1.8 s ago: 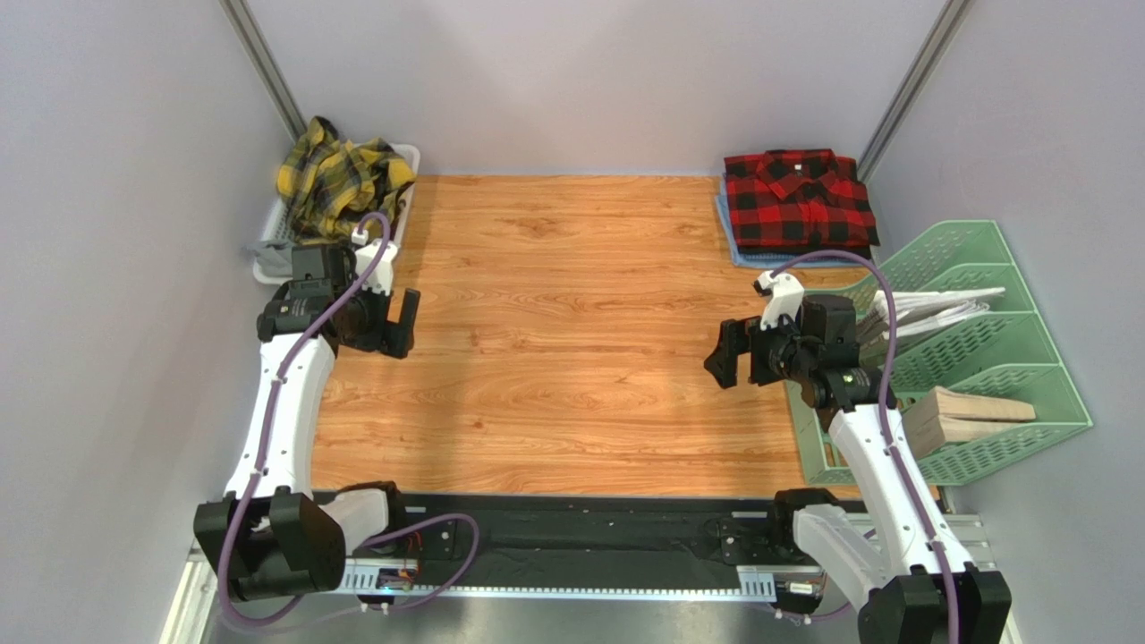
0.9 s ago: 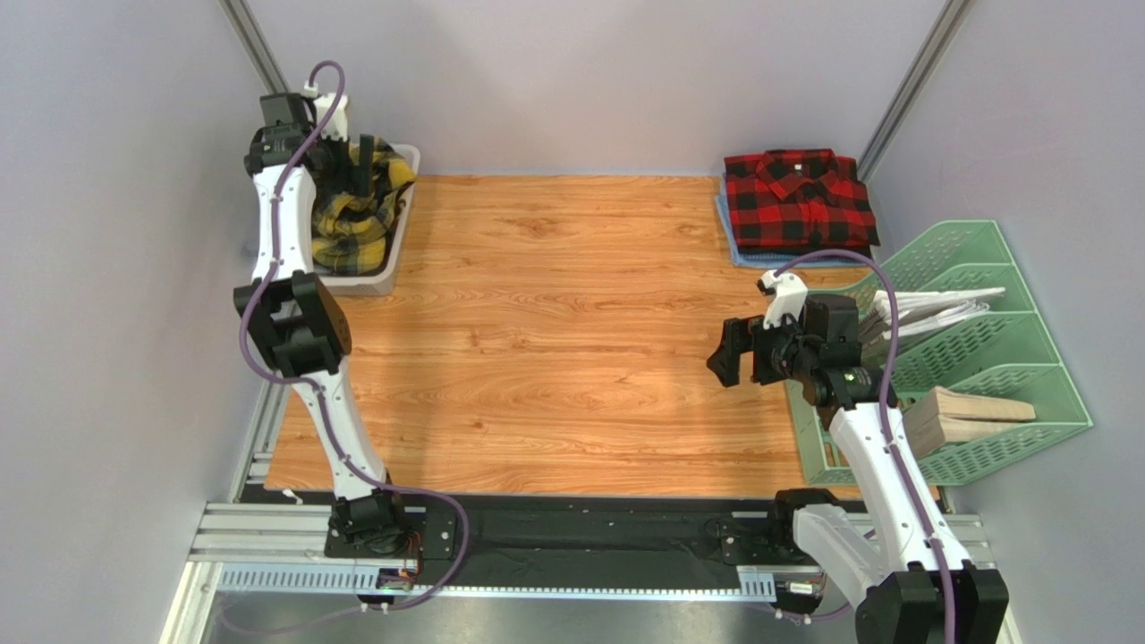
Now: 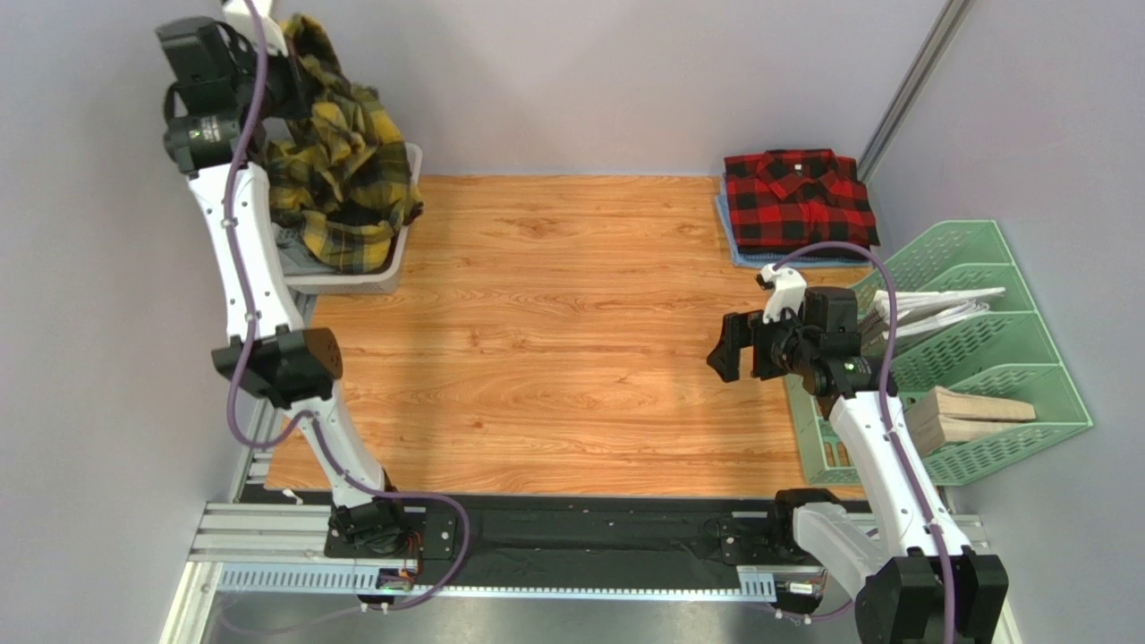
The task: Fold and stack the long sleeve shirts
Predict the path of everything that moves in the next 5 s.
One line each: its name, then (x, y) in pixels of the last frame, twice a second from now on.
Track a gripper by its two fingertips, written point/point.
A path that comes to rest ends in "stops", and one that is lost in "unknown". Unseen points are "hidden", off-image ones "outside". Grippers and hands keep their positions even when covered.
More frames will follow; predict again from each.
yellow plaid shirt: (340, 157) (466, 139) (598, 242) (583, 328) (574, 370) (574, 366) (583, 349) (603, 326) (633, 303) (661, 292) (661, 295)
robot's left gripper: (319, 81)/(319, 81) outside outside (471, 283)/(496, 315) (490, 392)/(488, 439) (547, 435)/(537, 462) (459, 298)/(460, 298) (543, 421)/(529, 471) (541, 452)/(541, 452) (451, 399)/(451, 404) (497, 300)/(507, 329)
robot's right gripper: (707, 361)/(751, 351) (708, 359)/(753, 349) (711, 357)/(756, 346) (706, 362)/(749, 348) (652, 371)/(687, 354) (654, 367)/(657, 366) (753, 223)/(753, 223) (766, 139)/(766, 139) (793, 86)/(793, 86) (853, 50)/(853, 50) (826, 74)/(826, 74)

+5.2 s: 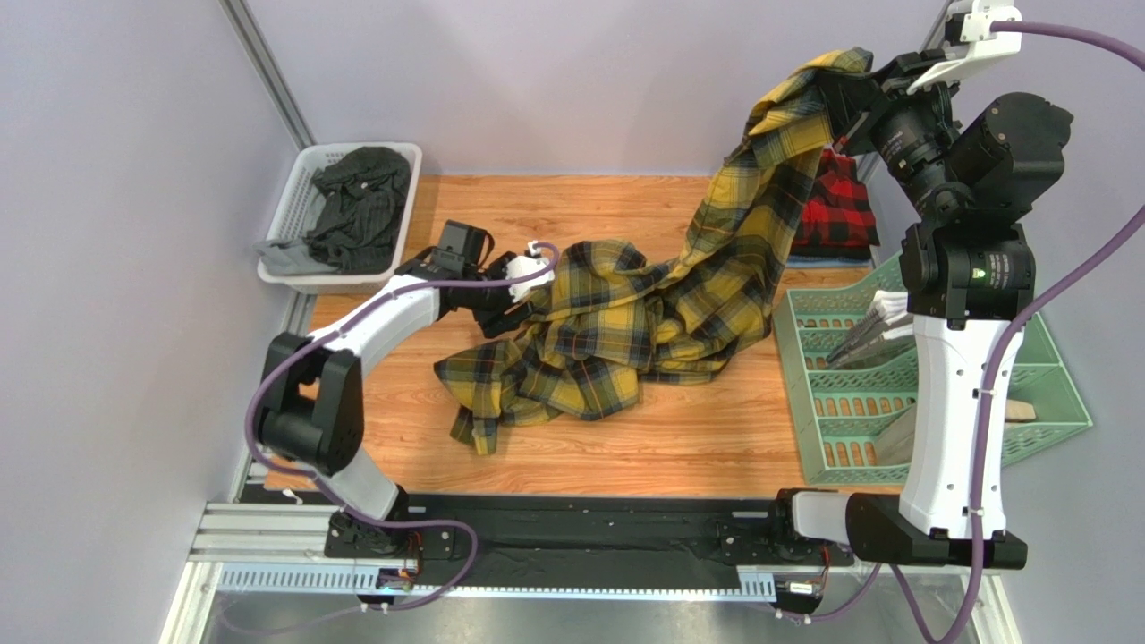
yellow plaid shirt: (655, 297) (655, 301) (623, 318) (563, 356) (569, 354) (569, 354) (572, 347) (581, 320) (558, 292) (458, 368) (431, 390)
robot's left gripper: (509, 298)/(519, 328) (537, 303)/(539, 309) (487, 259)/(487, 259) (468, 277)/(468, 277) (471, 284)/(471, 284) (467, 294)/(467, 294) (458, 291)/(458, 291) (421, 193)/(421, 193) (337, 139)/(337, 139) (329, 195)/(329, 195) (389, 254)/(389, 254)
robot's right gripper: (826, 74)/(826, 74) (814, 78)/(814, 78) (667, 188)/(667, 188) (651, 373)/(670, 330) (637, 400)/(645, 355) (630, 385)/(633, 352) (660, 299)/(660, 299) (773, 150)/(773, 150) (941, 40)/(941, 40) (840, 183)/(877, 160) (620, 395)/(632, 367)

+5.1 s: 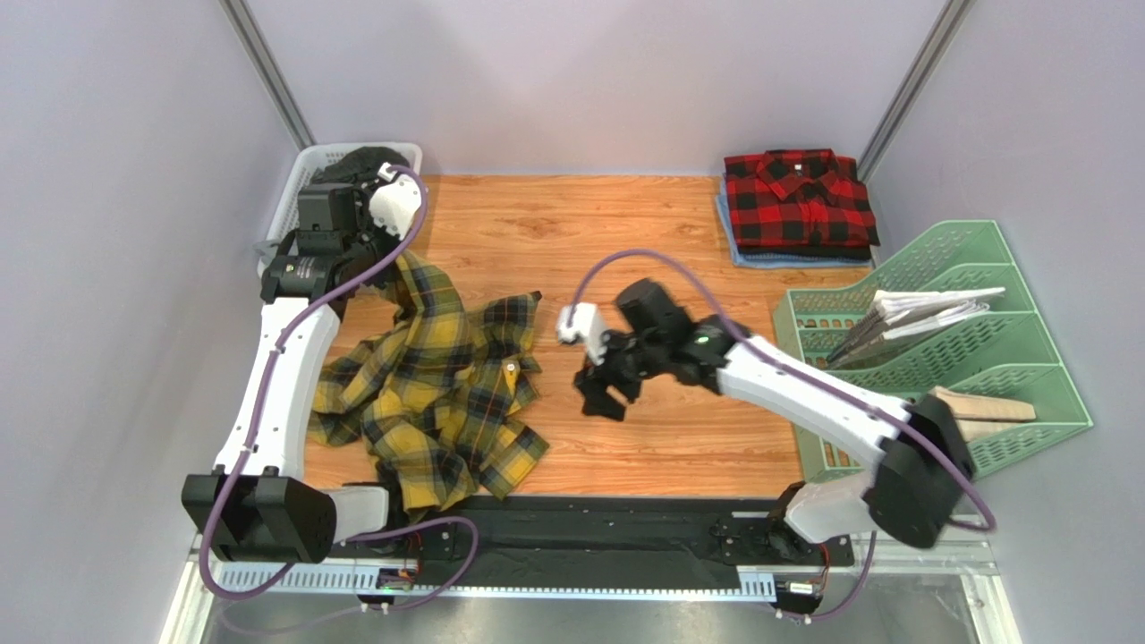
yellow plaid shirt: (431, 388) (451, 388) (488, 385) (581, 368) (580, 368) (580, 362) stops
robot's left gripper: (384, 256)/(384, 256) (374, 267)/(374, 267) (395, 263)/(395, 263) (441, 280)/(441, 280) (442, 284)/(442, 284) (441, 289)/(441, 289) (446, 288)/(446, 288) (451, 289)/(451, 289) (456, 290)/(456, 290) (456, 289)/(456, 289) (458, 299)/(458, 299)
robot's right gripper: (583, 415)/(592, 381) (501, 404)/(508, 367) (601, 369)/(601, 369) (668, 359)/(695, 314) (663, 475)/(665, 421) (655, 460)/(655, 443) (683, 285)/(691, 276) (708, 365)/(726, 343) (672, 390)/(686, 390) (652, 411)/(669, 418) (652, 412)/(673, 418)

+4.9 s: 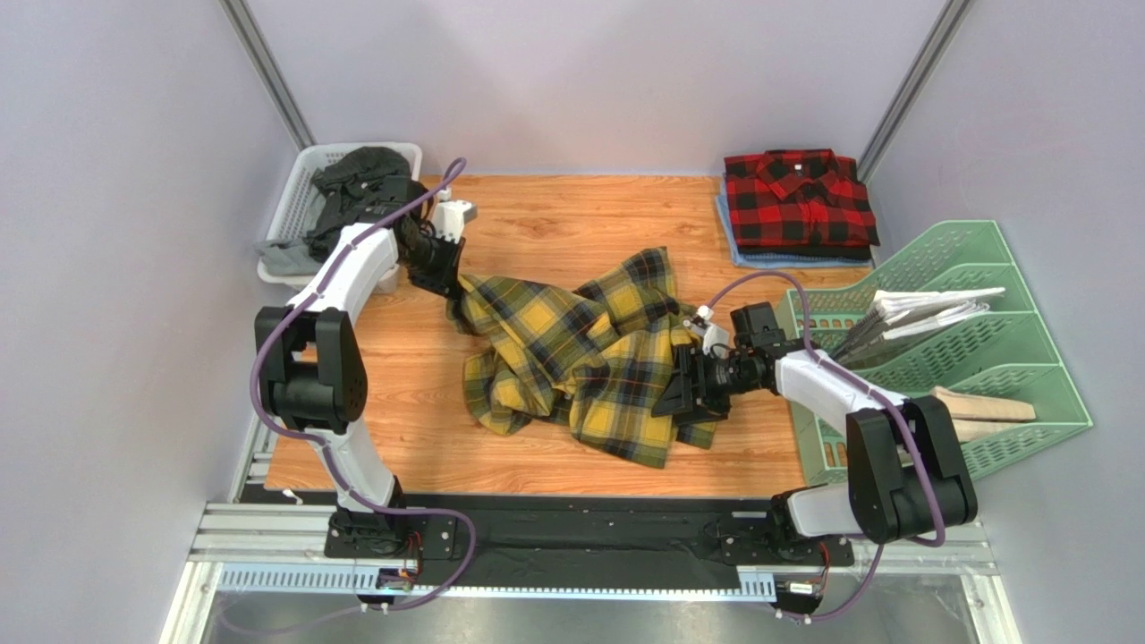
yellow plaid shirt: (583, 356) (583, 354) (590, 324) (618, 298) (640, 333) (641, 334) (641, 332) (620, 266) (623, 224) (667, 298) (590, 370)
robot's left gripper: (458, 297)/(458, 297) (455, 299)/(455, 299) (437, 266)/(437, 266) (445, 278)/(445, 278) (488, 331)/(490, 337) (466, 329)/(476, 346) (469, 331)/(469, 331) (425, 178)/(425, 178) (310, 132)/(310, 132) (265, 77)/(265, 77) (454, 216)/(454, 216)
robot's right gripper: (651, 414)/(673, 421) (640, 407)/(646, 408) (722, 253)/(722, 253) (806, 157)/(806, 157) (783, 233)/(783, 233) (784, 232)/(784, 232) (786, 229)/(786, 229) (848, 89)/(848, 89) (1030, 58)/(1030, 58) outside (706, 136)/(710, 135)

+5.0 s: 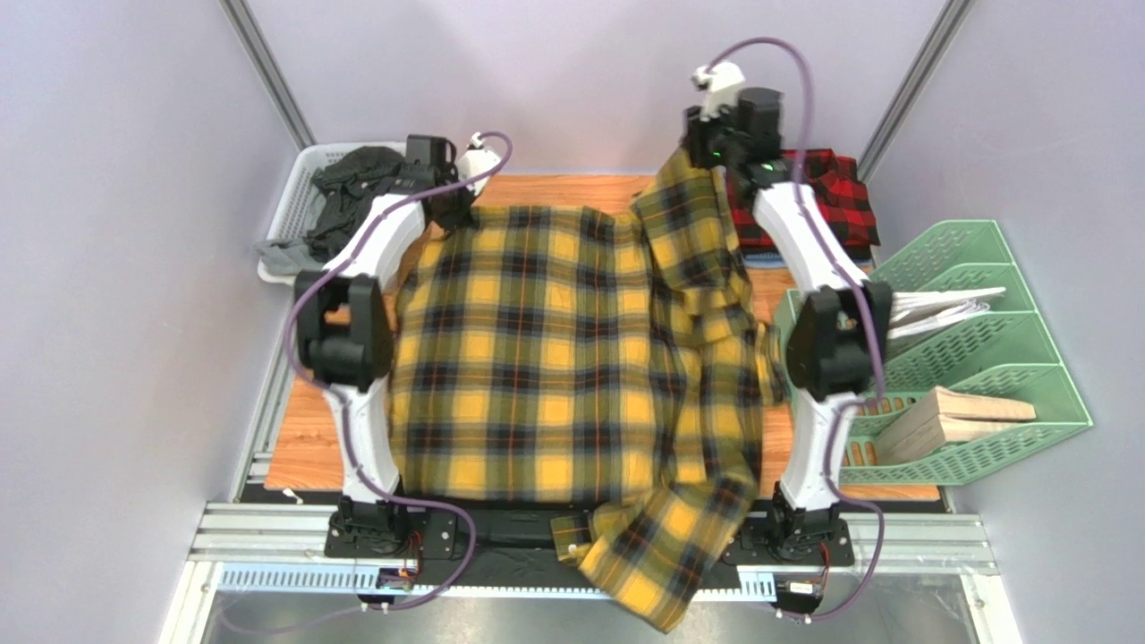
robot's left gripper: (454, 211)/(457, 214) (424, 229)/(448, 250) (419, 358)/(429, 369) (418, 364)/(434, 389) (442, 268)/(463, 294) (445, 212)/(467, 235) (452, 219)/(465, 238) (452, 214)/(462, 235) (456, 216)/(462, 230) (458, 221)/(461, 228) (461, 224)/(461, 224)
robot's right gripper: (686, 141)/(698, 136) (696, 212)/(734, 192) (733, 370)/(755, 353) (731, 344)/(757, 327) (691, 250)/(717, 246) (682, 271)/(710, 268) (679, 276)/(702, 275) (679, 281)/(708, 281) (686, 273)/(714, 275) (692, 279)/(695, 280) (695, 243)/(695, 243)

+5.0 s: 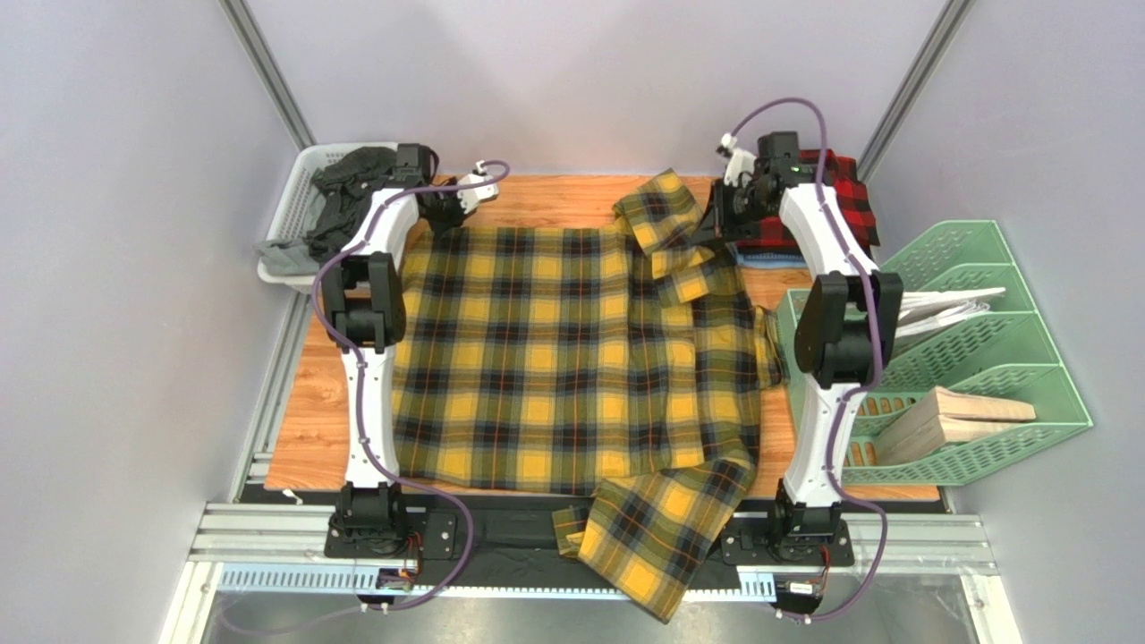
robot's left gripper: (461, 224)/(461, 224) (442, 219)/(445, 228) (441, 233)/(443, 238) (445, 235)/(445, 235) (437, 211)/(437, 211) (426, 218)/(429, 227) (444, 222)/(450, 253) (453, 219)/(456, 245) (461, 234)/(461, 234) (454, 226)/(454, 226) (442, 263)/(442, 263)
robot's right gripper: (695, 243)/(695, 243) (697, 227)/(697, 227) (696, 228)/(696, 228) (698, 223)/(698, 223) (714, 223)/(714, 223) (723, 264)/(723, 264) (722, 278)/(722, 278) (721, 284)/(721, 284) (717, 284)/(717, 284) (725, 282)/(725, 282) (738, 329)/(738, 329)

